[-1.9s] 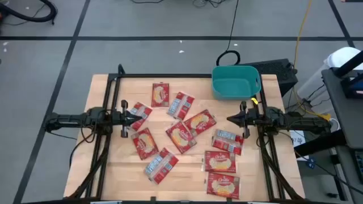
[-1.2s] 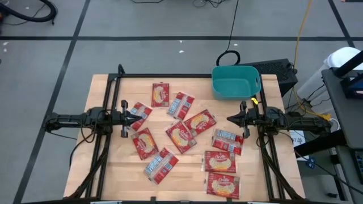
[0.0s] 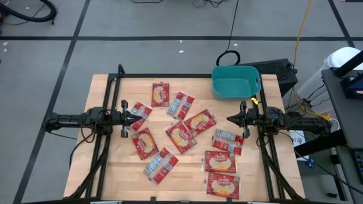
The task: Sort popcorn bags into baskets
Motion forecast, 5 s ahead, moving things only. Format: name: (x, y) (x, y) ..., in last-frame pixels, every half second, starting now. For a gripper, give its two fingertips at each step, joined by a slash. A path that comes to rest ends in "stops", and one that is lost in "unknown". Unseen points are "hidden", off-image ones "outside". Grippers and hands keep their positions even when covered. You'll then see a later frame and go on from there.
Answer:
robot's left gripper: (142, 118)/(142, 118) (142, 118)/(142, 118) (142, 118)/(142, 118) (142, 118)/(142, 118) (142, 118)/(142, 118) (136, 111)/(136, 112) (129, 100)/(129, 101) (133, 94)/(133, 97) (142, 86)/(144, 92) (147, 94)/(152, 102) (145, 100)/(151, 107)

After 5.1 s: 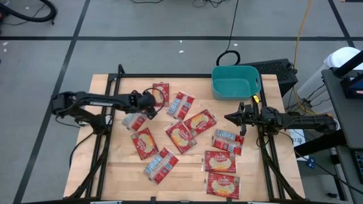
red popcorn bag: (161, 95) (161, 95) (162, 94) (167, 96) (172, 98) (177, 106) (179, 108) (180, 110) (181, 111) (180, 117) (181, 141)
robot's left gripper: (146, 100)/(153, 107) (151, 103)/(156, 109) (155, 102)/(158, 105) (158, 102)/(158, 102) (165, 103)/(165, 103) (171, 106)/(171, 106) (172, 108)/(172, 108) (173, 110)/(173, 110) (174, 113)/(174, 113) (172, 109)/(174, 116) (171, 118)/(172, 125)
robot's right gripper: (224, 118)/(224, 118) (223, 119)/(223, 119) (221, 118)/(221, 118) (218, 120)/(218, 120) (201, 119)/(201, 118) (188, 117)/(191, 113) (185, 125)/(189, 118) (185, 116)/(189, 109) (185, 114)/(185, 114) (185, 118)/(185, 118) (187, 140)/(186, 140)

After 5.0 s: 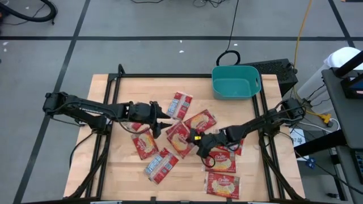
red popcorn bag: (181, 141) (180, 140) (178, 136) (177, 132) (175, 128) (169, 120) (172, 114) (177, 117) (180, 120) (188, 120) (192, 118)
robot's left gripper: (171, 118)/(172, 125) (173, 118)/(174, 128) (174, 118)/(172, 128) (173, 123)/(172, 127) (172, 121)/(172, 122) (163, 114)/(162, 115) (164, 110)/(164, 111) (169, 116)/(169, 117) (172, 118)/(172, 119) (181, 119)/(181, 120) (179, 118)/(180, 122)
robot's right gripper: (187, 140)/(186, 140) (186, 139)/(186, 139) (187, 137)/(187, 138) (186, 131)/(185, 131) (185, 131)/(185, 130) (193, 123)/(194, 120) (200, 121)/(203, 117) (193, 116)/(194, 111) (192, 119)/(193, 114) (194, 120)/(194, 117) (198, 119)/(198, 119)

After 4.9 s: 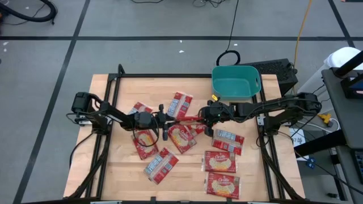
red popcorn bag: (189, 121) (204, 109) (219, 87) (223, 86) (227, 85) (230, 84) (230, 87) stops
robot's left gripper: (180, 119)/(180, 122) (177, 113)/(180, 122) (177, 120)/(179, 127) (177, 124)/(178, 130) (177, 124)/(178, 130) (178, 126)/(178, 132) (178, 125)/(178, 133) (177, 120)/(178, 126) (171, 122)/(172, 129) (174, 117)/(176, 126) (173, 119)/(175, 126)
robot's right gripper: (197, 120)/(197, 120) (212, 110)/(213, 109) (229, 88)/(229, 88) (238, 80)/(238, 79) (236, 84)/(236, 84) (234, 83)/(235, 82) (235, 84)/(237, 80) (225, 81)/(228, 76) (211, 101)/(212, 96) (207, 121)/(207, 116) (202, 125)/(203, 120)

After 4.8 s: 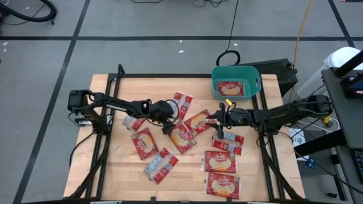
red popcorn bag: (181, 137) (182, 138) (182, 138) (180, 135) (176, 118) (176, 118) (176, 118) (180, 118) (189, 119) (194, 118) (189, 115)
robot's left gripper: (172, 118)/(175, 126) (174, 121)/(176, 128) (177, 124)/(179, 130) (177, 122)/(177, 123) (175, 110)/(175, 110) (174, 111)/(174, 111) (174, 111)/(174, 111) (175, 109)/(175, 112) (177, 110)/(178, 118) (188, 116)/(188, 122) (186, 115)/(186, 116)
robot's right gripper: (205, 124)/(205, 118) (200, 126)/(200, 121) (198, 129)/(198, 123) (197, 125)/(198, 120) (191, 123)/(193, 118) (188, 122)/(190, 116) (185, 125)/(186, 121) (188, 123)/(188, 123) (201, 120)/(201, 120) (204, 122)/(204, 122) (202, 119)/(202, 118)

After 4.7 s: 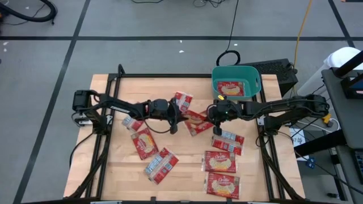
red popcorn bag: (193, 117) (186, 114) (179, 110) (176, 108) (178, 106) (189, 100) (211, 88) (226, 75) (228, 78) (228, 81) (228, 83)
robot's left gripper: (188, 116)/(188, 118) (183, 116)/(183, 116) (171, 109)/(171, 109) (170, 109)/(170, 110) (172, 108)/(172, 109) (174, 107)/(175, 111) (173, 103)/(175, 111) (172, 102)/(174, 109) (172, 104)/(174, 110) stops
robot's right gripper: (204, 120)/(204, 120) (201, 118)/(202, 116) (197, 113)/(199, 109) (190, 111)/(191, 106) (187, 109)/(188, 105) (192, 109)/(192, 108) (220, 92)/(220, 91) (236, 78)/(236, 77) (236, 77)/(237, 77) (235, 80)/(235, 80) (233, 84)/(234, 83)

